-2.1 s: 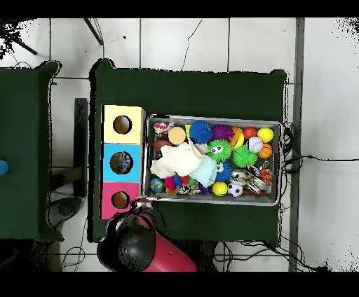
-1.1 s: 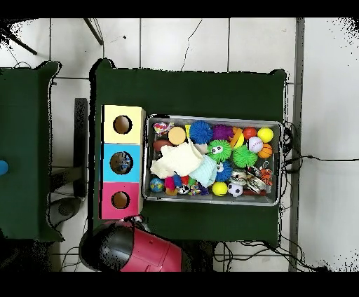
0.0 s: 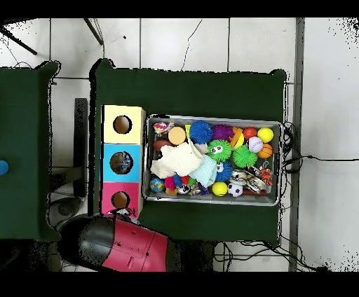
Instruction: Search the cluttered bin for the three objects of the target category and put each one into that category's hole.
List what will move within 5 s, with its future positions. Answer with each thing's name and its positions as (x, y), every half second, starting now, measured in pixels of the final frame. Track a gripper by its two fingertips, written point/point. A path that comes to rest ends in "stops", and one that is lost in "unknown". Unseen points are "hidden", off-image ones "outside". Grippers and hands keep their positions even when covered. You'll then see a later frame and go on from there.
small silvery snack packet: (124, 212) (119, 205) (116, 187) hidden hidden hidden hidden hidden hidden hidden hidden
gripper: (136, 224)/(137, 227) (131, 215)/(132, 219) (129, 199)/(131, 203) (130, 183)/(131, 187) (125, 178)/(127, 181) (120, 171)/(122, 174) (117, 166)/(119, 169) (117, 166)/(119, 169) (119, 163)/(121, 166) (123, 156)/(124, 159) (125, 158)/(127, 161)

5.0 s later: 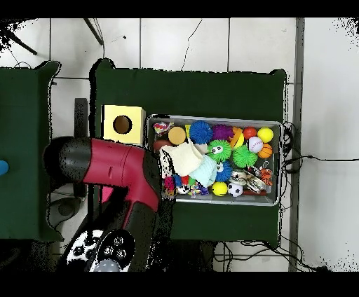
gripper: (125, 158)/(127, 161) (127, 160)/(128, 163) (125, 158)/(127, 162) (123, 157)/(125, 160) (128, 156)/(129, 159) (130, 152)/(132, 155) (130, 152)/(131, 155) (126, 153)/(128, 156) (119, 157)/(120, 160) (121, 150)/(123, 153) (126, 149)/(128, 152)

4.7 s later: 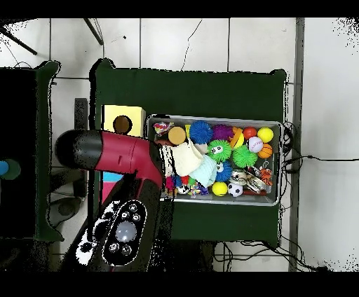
gripper: (125, 149)/(126, 152) (126, 149)/(127, 152) (121, 151)/(123, 154) (119, 153)/(120, 156) (120, 154)/(121, 156) (127, 156)/(129, 159) (128, 157)/(129, 160) (128, 157)/(129, 160) (128, 157)/(129, 160) (127, 155)/(130, 162) (126, 153)/(131, 164)

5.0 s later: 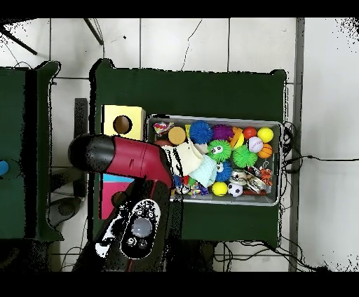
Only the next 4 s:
gripper: (126, 153)/(131, 164) (126, 153)/(131, 164) (124, 152)/(130, 162) (126, 150)/(131, 161) (145, 147)/(151, 158) (162, 146)/(167, 157) (159, 146)/(165, 156) (154, 149)/(160, 159) (157, 149)/(164, 159)

